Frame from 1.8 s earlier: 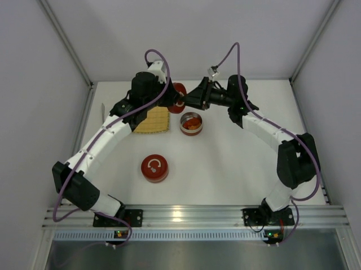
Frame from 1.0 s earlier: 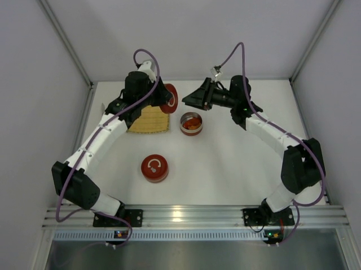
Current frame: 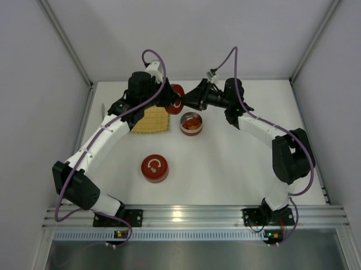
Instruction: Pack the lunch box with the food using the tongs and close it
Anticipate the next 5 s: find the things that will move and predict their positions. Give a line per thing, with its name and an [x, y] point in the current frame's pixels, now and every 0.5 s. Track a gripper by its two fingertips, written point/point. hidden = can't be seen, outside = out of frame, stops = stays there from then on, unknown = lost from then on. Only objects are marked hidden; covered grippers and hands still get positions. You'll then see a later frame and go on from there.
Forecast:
red round lid with white handle: [174, 99] [174, 95] [175, 93] hidden [181, 95] [197, 102] [192, 113] [188, 117] [190, 112] [189, 109] [186, 107]
robot's left gripper: [176, 96]/[180, 96] [178, 91]/[182, 91] [178, 88]/[182, 89] [179, 87]/[184, 89] [147, 79]/[168, 82] [153, 89]/[165, 89] [172, 100]/[182, 103] [182, 108]/[188, 111] [185, 111]/[188, 112] [184, 106]/[185, 105] [182, 104]/[182, 103]
robot's right gripper: [179, 99]/[180, 102] [179, 97]/[179, 99] [179, 95]/[179, 95] [179, 95]/[179, 95] [189, 84]/[189, 84] [201, 103]/[201, 102] [194, 113]/[194, 113] [191, 116]/[191, 116] [193, 114]/[193, 114] [188, 106]/[189, 106] [187, 104]/[187, 103]

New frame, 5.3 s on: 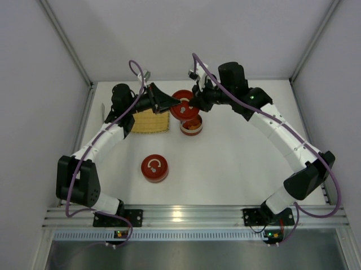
red round lid with white handle: [184, 105] [184, 103] [186, 100] [187, 98] [190, 102] [194, 116] [191, 117] [191, 120] [191, 121] [191, 120] [195, 130]
red steel food container: [191, 124] [191, 124] [191, 124] [191, 124] [191, 124] [191, 124] [191, 124] [191, 124] [191, 124] [191, 123] [194, 133]
robot's left gripper: [180, 103]/[180, 101] [179, 101]/[179, 100] [179, 102]/[179, 100] [178, 103]/[179, 99] [122, 85]/[132, 77] [127, 107]/[139, 102] [128, 110]/[140, 105] stops
robot's right gripper: [189, 103]/[189, 102] [188, 104]/[189, 102] [187, 104]/[188, 102] [185, 103]/[186, 103] [195, 97]/[195, 97] [195, 114]/[195, 114] [192, 116]/[193, 115] [191, 119]/[192, 119] [193, 119]/[193, 119] [193, 119]/[193, 119] [196, 127]/[196, 127]

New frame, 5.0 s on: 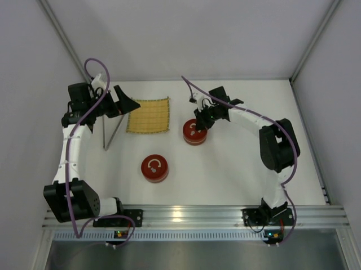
red round lid with white handle: [195, 130] [202, 148] [199, 150] [200, 150] [200, 150] [200, 150] [200, 150] [199, 151] [197, 158] [195, 165] [196, 168]
red steel food container: [195, 133] [202, 151] [199, 152] [200, 152] [200, 152] [200, 152] [200, 152] [199, 154] [197, 161] [195, 168] [196, 170]
red round lidded container: [155, 168] [155, 168] [155, 168] [155, 168] [155, 168] [155, 168] [155, 168] [155, 168] [160, 171] [165, 174] [168, 172]
robot's left gripper: [127, 109]/[139, 105] [125, 111]/[139, 109] [125, 116]/[139, 115] [126, 116]/[139, 115] [127, 116]/[140, 115] [131, 118]/[143, 119] [141, 143]/[150, 147] [144, 157]/[151, 162] [150, 161]/[155, 165] [157, 164]/[162, 167] [159, 162]/[165, 165]
robot's right gripper: [196, 129]/[197, 129] [204, 147]/[205, 147] [200, 150]/[202, 149] [197, 152]/[203, 148] [196, 147]/[204, 141] [196, 143]/[203, 136] [204, 140]/[209, 136] [204, 147]/[207, 143] [204, 155]/[207, 152] [204, 162]/[207, 160] [206, 166]/[208, 163]

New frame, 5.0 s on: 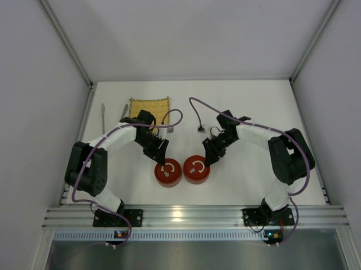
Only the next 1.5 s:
robot's left gripper: [160, 162]/[165, 165] [158, 156]/[168, 162] [149, 125]/[162, 132] [114, 119]/[128, 116]
robot's right gripper: [205, 166]/[208, 163] [205, 170]/[209, 164] [207, 139]/[215, 130] [240, 115]/[255, 113]

